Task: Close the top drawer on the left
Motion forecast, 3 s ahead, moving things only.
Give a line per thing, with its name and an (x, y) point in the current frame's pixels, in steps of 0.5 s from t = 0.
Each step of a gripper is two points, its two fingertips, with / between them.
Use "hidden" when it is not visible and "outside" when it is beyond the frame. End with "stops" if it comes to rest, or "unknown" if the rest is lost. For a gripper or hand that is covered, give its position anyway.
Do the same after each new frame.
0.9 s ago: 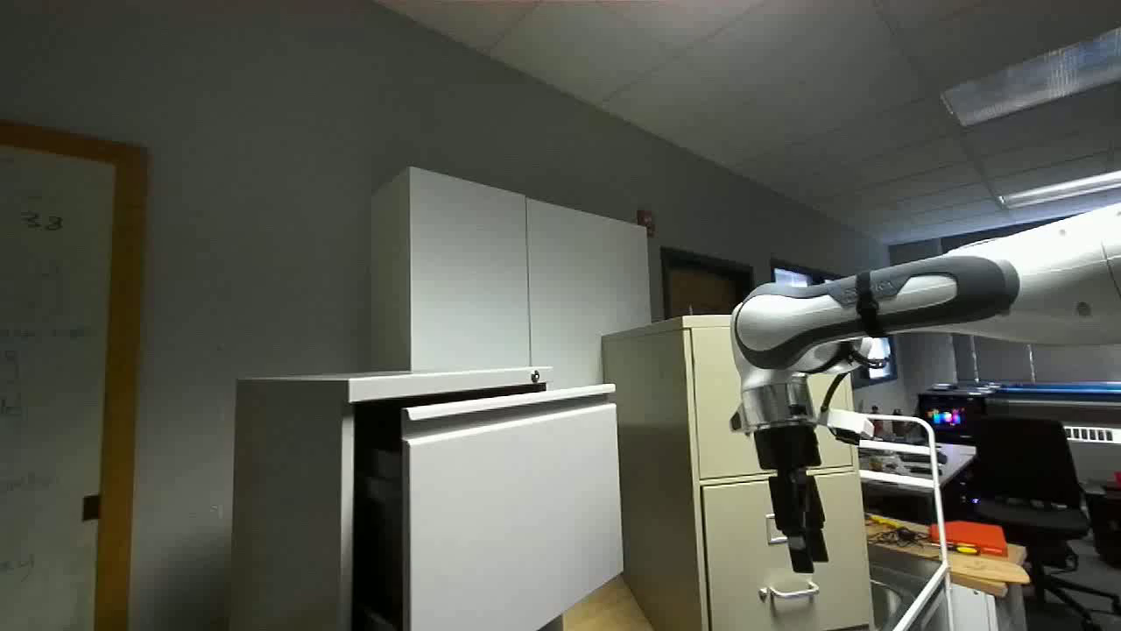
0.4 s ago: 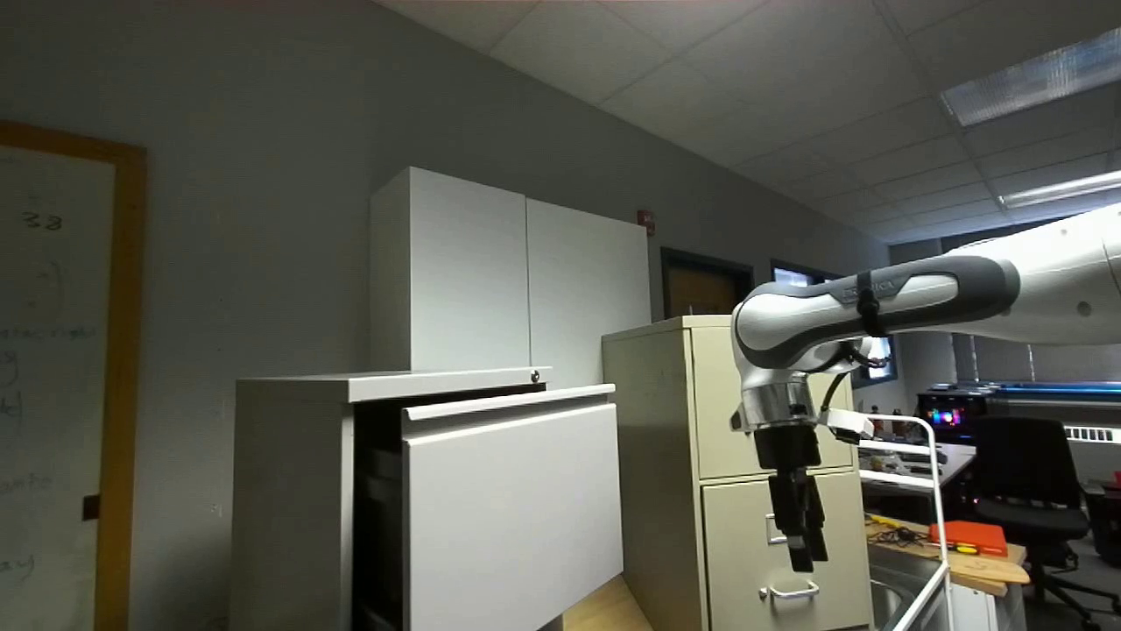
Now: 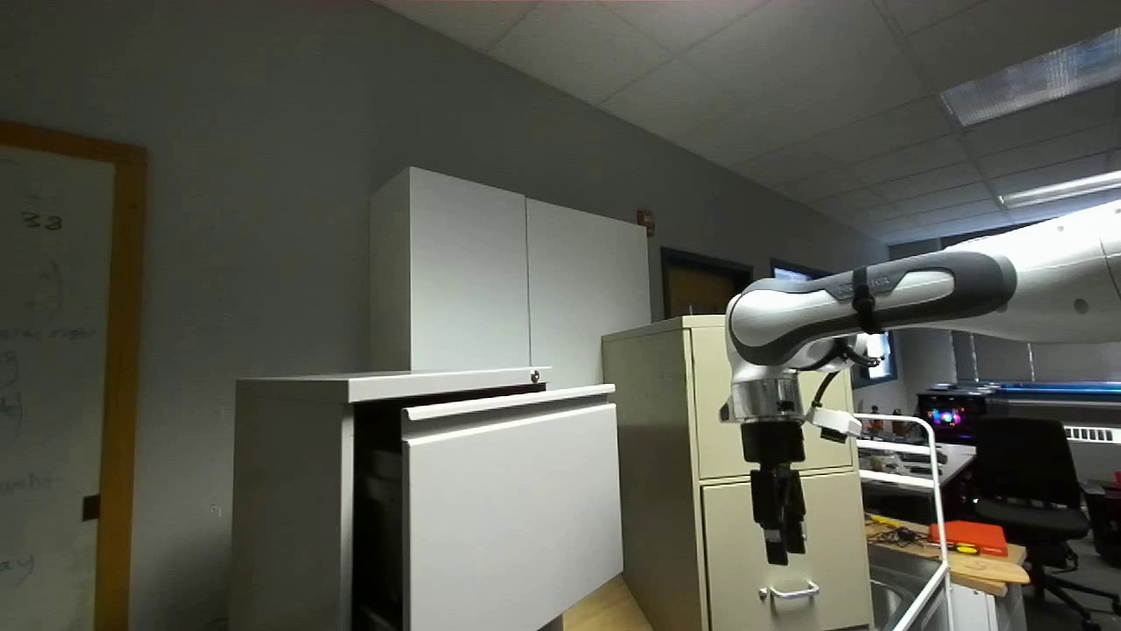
white cabinet drawer: (499, 512) (499, 512) (499, 512) (495, 511) (490, 510) (478, 508) (454, 505)
gripper: (803, 559)/(785, 570) (718, 523)/(696, 530) (622, 468)/(616, 469) (579, 429)/(579, 429) (561, 409)/(560, 410) (544, 411)/(543, 411) (514, 410)/(513, 410)

